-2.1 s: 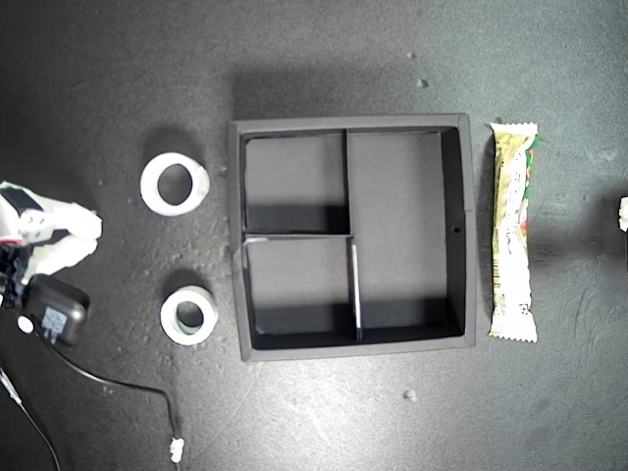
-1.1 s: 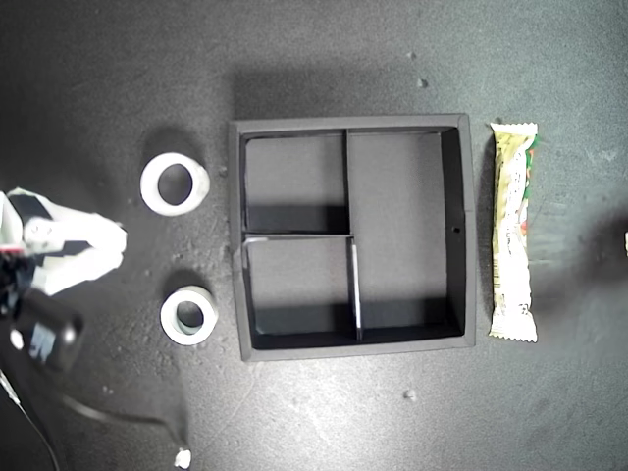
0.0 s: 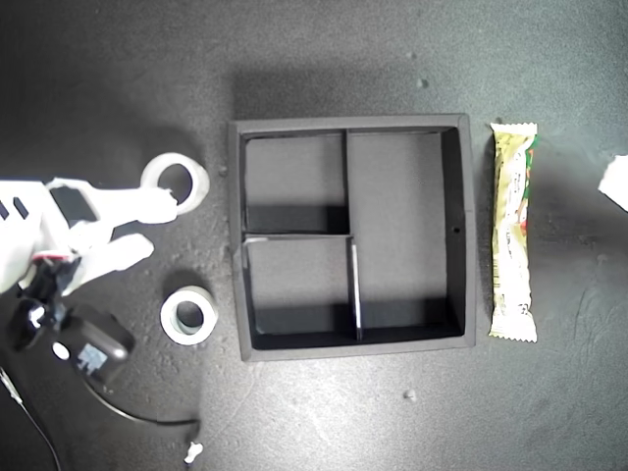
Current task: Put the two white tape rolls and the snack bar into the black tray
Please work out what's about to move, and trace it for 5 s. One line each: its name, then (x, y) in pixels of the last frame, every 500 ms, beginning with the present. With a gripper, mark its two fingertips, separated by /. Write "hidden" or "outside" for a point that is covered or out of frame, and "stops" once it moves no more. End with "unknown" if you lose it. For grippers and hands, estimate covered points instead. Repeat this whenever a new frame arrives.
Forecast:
wide white tape roll: (175, 184) (175, 184) (185, 188) (198, 194) (276, 194) (291, 190) stops
yellow-green wrapped snack bar: (512, 232) (512, 232) (512, 232) (512, 232) (512, 232) (512, 232) (517, 231) (551, 236) (475, 269) (450, 244) (451, 233)
robot's left gripper: (156, 243)/(167, 222) (156, 242)/(168, 222) (158, 215)/(169, 196) (185, 225)/(186, 222) (276, 223)/(280, 218) (277, 220)/(286, 209) (218, 302)/(231, 285) (161, 375)/(172, 360) (167, 345)/(177, 330) (184, 353)/(195, 339) (177, 341)/(186, 328)
robot's right gripper: (606, 187)/(606, 187) (603, 177)/(603, 177) (600, 173)/(600, 173) outside (575, 233)/(569, 221) (547, 257)/(510, 237) (521, 241)/(497, 227) (543, 238)/(541, 236) (456, 260)/(456, 256) (444, 218)/(443, 214) (431, 236)/(430, 236)

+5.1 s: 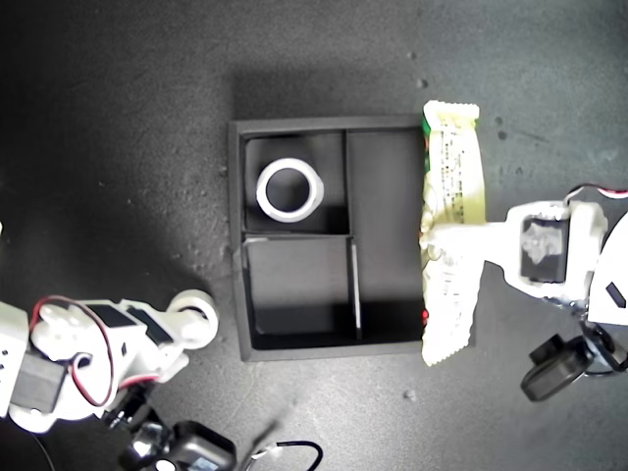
small white tape roll: (191, 319) (187, 318) (182, 319) (177, 321) (176, 320) (210, 311) (292, 304) (292, 309) stops
yellow-green wrapped snack bar: (452, 232) (437, 229) (423, 225) (409, 222) (399, 220) stops
robot's left gripper: (178, 342)/(187, 329) (174, 350)/(183, 337) (167, 360)/(176, 349) (161, 353)/(169, 342) (160, 342)/(168, 332) (214, 333)/(217, 331) (283, 327)/(285, 324) (239, 329)/(245, 321) (107, 259)/(107, 259) (109, 256)/(110, 255) (108, 248)/(108, 248)
robot's right gripper: (435, 235)/(434, 235) (416, 234)/(415, 234) (403, 233)/(401, 233) (401, 196)/(396, 195) (419, 210)/(402, 206) (464, 263)/(464, 263) (473, 259)/(473, 258) (509, 244)/(509, 244) outside (626, 243)/(626, 243) (607, 245)/(606, 225)

